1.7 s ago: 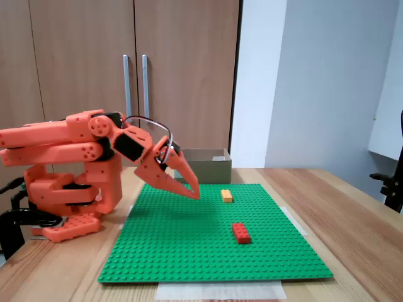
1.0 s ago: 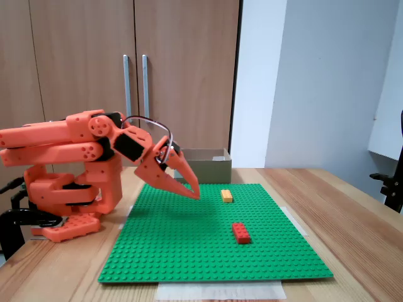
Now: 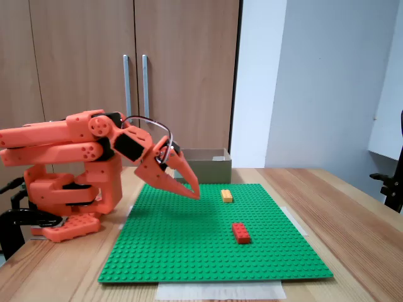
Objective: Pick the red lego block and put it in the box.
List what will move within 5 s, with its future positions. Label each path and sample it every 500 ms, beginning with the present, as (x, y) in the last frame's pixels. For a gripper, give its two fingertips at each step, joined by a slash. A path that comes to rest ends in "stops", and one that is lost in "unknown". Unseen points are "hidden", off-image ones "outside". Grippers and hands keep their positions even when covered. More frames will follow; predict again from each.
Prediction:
gripper: (196, 205)/(196, 205) (196, 205)/(196, 205) (196, 205)/(196, 205) (196, 205)/(196, 205) (196, 205)/(196, 205) (196, 205)/(196, 205) (196, 205)/(196, 205) (197, 205)/(197, 205) (195, 204)/(195, 204) (196, 193)/(196, 193) (196, 188)/(202, 185)

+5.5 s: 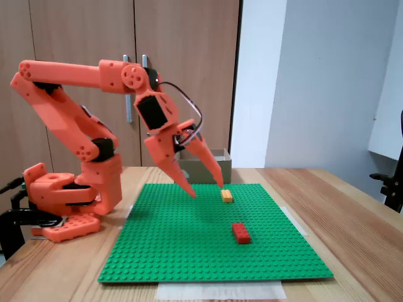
gripper: (199, 198)/(221, 190) (208, 201)/(232, 195) (214, 209)/(237, 205) (216, 220)/(239, 219) (216, 224)/(239, 224) (222, 229)/(245, 228) (222, 233)/(245, 233) (229, 233)/(253, 232) (233, 234)/(255, 233) stops

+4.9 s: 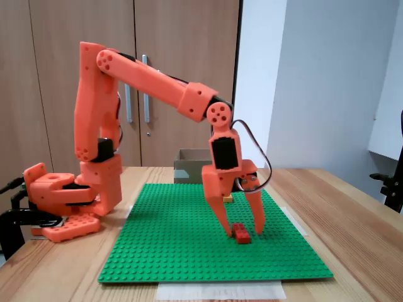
red lego block: (241, 233) (241, 233) (241, 234) (241, 234) (240, 234) (240, 234) (239, 235) (239, 224) (240, 192) (231, 155) (223, 139)
gripper: (235, 235)/(256, 233) (234, 236)/(256, 234) (233, 236)/(254, 234) (231, 234)/(251, 232) (231, 234)/(243, 232) (231, 233)/(240, 232) (232, 234)/(240, 233) (233, 224)/(241, 223) (241, 187)/(248, 185) (228, 151)/(235, 147) (216, 141)/(221, 137)

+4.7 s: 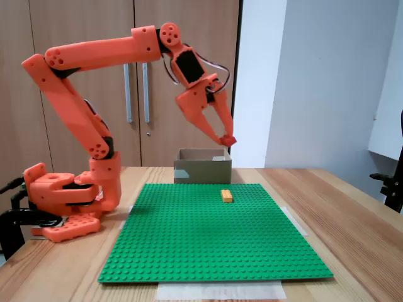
red lego block: (228, 140) (219, 138) (211, 137) (202, 135) (207, 153) hidden hidden hidden hidden hidden hidden
gripper: (224, 144)/(230, 140) (210, 138)/(214, 135) (196, 130)/(200, 127) (199, 137)/(202, 135) (204, 156)/(206, 153) (201, 170)/(204, 168) (202, 173)/(205, 171) (203, 165)/(210, 159) (203, 132)/(204, 132) (228, 133)/(228, 132) (210, 174)/(210, 174)

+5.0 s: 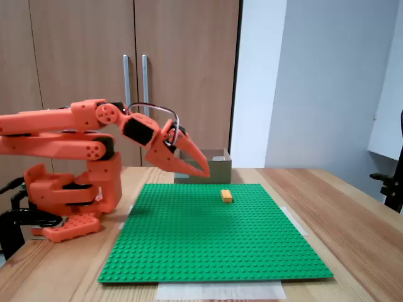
gripper: (210, 174)/(210, 174) (201, 197)/(201, 197) (196, 202)/(196, 202) stops

